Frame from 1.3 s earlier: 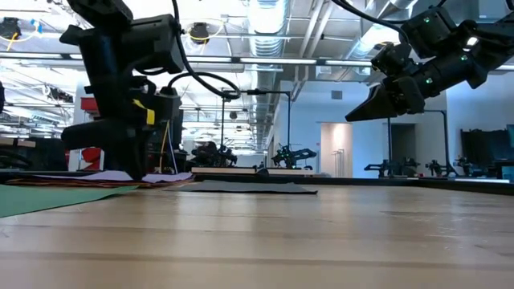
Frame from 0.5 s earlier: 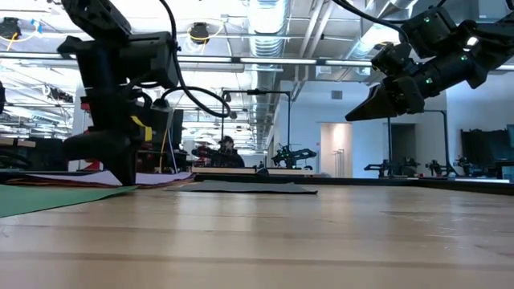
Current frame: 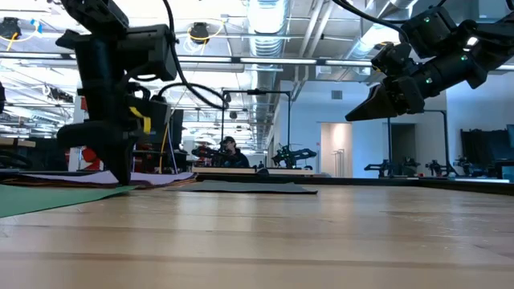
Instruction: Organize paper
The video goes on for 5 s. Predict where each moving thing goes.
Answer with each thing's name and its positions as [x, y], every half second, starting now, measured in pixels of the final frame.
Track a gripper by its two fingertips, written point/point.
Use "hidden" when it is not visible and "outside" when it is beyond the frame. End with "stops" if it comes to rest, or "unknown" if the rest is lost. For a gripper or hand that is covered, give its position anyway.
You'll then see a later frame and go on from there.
purple paper sheet: [115, 177] [117, 175] [120, 173] [122, 171] [127, 171] [133, 170] [159, 161] [185, 152] [200, 148] [209, 147] [217, 147]
left gripper: [124, 185]/[128, 184] [127, 177]/[131, 176] [129, 169]/[133, 168] [131, 161]/[135, 160] [136, 161]/[140, 159] [141, 160]/[145, 158] [168, 135]/[171, 132] [195, 110]/[198, 107] [210, 97]/[214, 94] [218, 93]/[222, 89] [219, 93]/[224, 89]
right gripper: [348, 121]/[345, 117] [348, 121]/[345, 117] [348, 121]/[345, 117] [348, 121]/[345, 117] [348, 121]/[345, 117] [348, 121]/[345, 117] [347, 120]/[344, 116] [346, 118]/[343, 114] [326, 112]/[324, 108] [294, 104]/[292, 99] [275, 104]/[275, 98]

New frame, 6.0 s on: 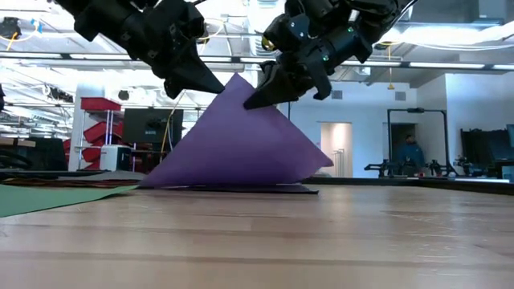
purple paper sheet: [234, 146] [262, 161] [290, 175] [315, 187] [319, 187] [318, 186] [319, 186] [345, 184] [381, 182] [394, 186] [394, 190]
dark gray paper sheet: [244, 187] [253, 187] [262, 188] [271, 188] stops
left gripper: [220, 94]/[224, 90] [219, 101]/[223, 97] [219, 109]/[222, 104] [223, 131]/[227, 126] [226, 173]/[230, 170] [225, 180]/[229, 177] [227, 187]/[232, 183] [225, 189]/[230, 186] stops
right gripper: [245, 108]/[249, 100] [285, 130]/[286, 123] [326, 152]/[323, 145] [360, 171]/[355, 164] [361, 172]/[357, 165] [357, 171]/[354, 165] [361, 171]/[357, 165] [385, 174]/[384, 169] [413, 176]/[411, 171] [421, 174]/[415, 170] [381, 177]/[378, 174]

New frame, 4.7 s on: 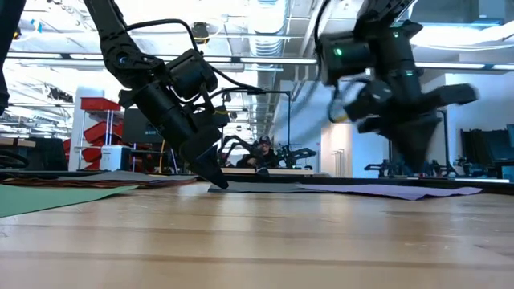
purple paper sheet: [394, 190] [394, 190] [400, 191] [415, 191] [427, 191] stops
left gripper: [223, 189]/[228, 186] [223, 189]/[228, 186] [223, 189]/[228, 186] [222, 185]/[226, 182] [217, 173]/[221, 170] [223, 165]/[227, 161] [223, 164]/[228, 161] [222, 165]/[227, 162] [222, 166]/[226, 163] [221, 167]/[226, 164] [234, 149]/[238, 146]
right gripper: [420, 173]/[413, 169] [381, 184]/[378, 182] [399, 195]/[395, 193] [420, 191]/[416, 189] [410, 178]/[406, 176] [403, 189]/[399, 188] [403, 192]/[399, 190] [402, 189]/[398, 187] [397, 181]/[393, 179] [391, 173]/[388, 170] [358, 177]/[355, 174]

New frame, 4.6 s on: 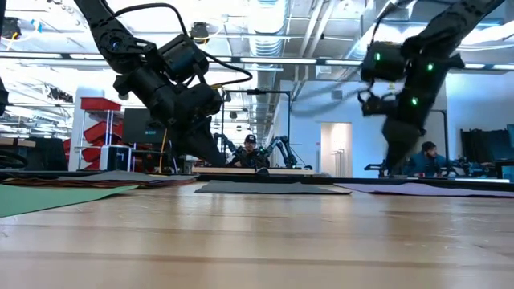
left gripper: [221, 167]/[226, 164] [237, 145]/[241, 141] [253, 123]/[256, 118] [255, 110]/[258, 105] [248, 110]/[251, 106] [248, 109]/[250, 105] [248, 107]/[250, 103] [245, 107]/[248, 103] [229, 114]/[231, 109] [193, 116]/[195, 112] [171, 104]/[173, 100]
right gripper: [390, 172]/[387, 169] [350, 179]/[347, 176] [310, 186]/[306, 183] [295, 189]/[291, 185] [296, 188]/[292, 185] [296, 186]/[292, 184] [295, 182]/[291, 179] [291, 177]/[288, 174] [278, 168]/[275, 164] [259, 145]/[256, 141] [237, 116]/[234, 112]

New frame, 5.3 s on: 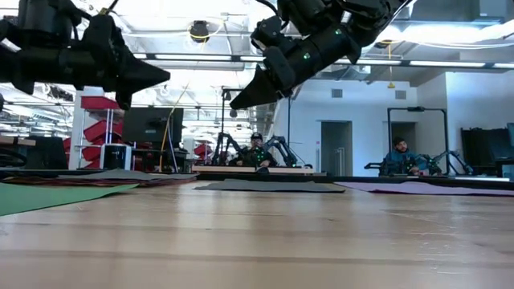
dark gray paper sheet: [122, 176] [122, 176] [122, 176] [122, 176] [122, 176] [122, 176] [122, 175] [123, 174] [130, 171] [143, 169] [149, 173]
right gripper: [233, 110]/[230, 105] [198, 134]/[194, 129] [164, 165]/[161, 161] [155, 173]/[152, 169] [143, 169]/[140, 165] [140, 187]/[137, 181] [138, 182]/[135, 178] [137, 175]/[133, 171] [147, 163]/[144, 159] [169, 151]/[166, 148] [191, 151]/[188, 147]

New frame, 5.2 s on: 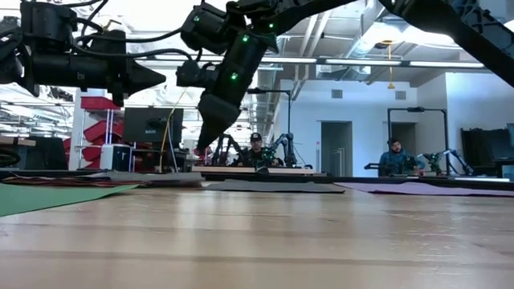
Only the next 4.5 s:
left gripper: [164, 81]/[166, 77] [164, 80]/[166, 76] [164, 80]/[166, 76] [162, 80]/[164, 76] [159, 81]/[161, 77] [158, 78]/[160, 74] stops
right gripper: [201, 153]/[197, 149] [211, 144]/[207, 141] [204, 152]/[199, 149] [204, 166]/[197, 163] [206, 171]/[196, 167] [206, 174]/[195, 170] [206, 177]/[194, 172] [206, 179]/[194, 175] [204, 182]/[194, 179] [202, 185]/[194, 182]

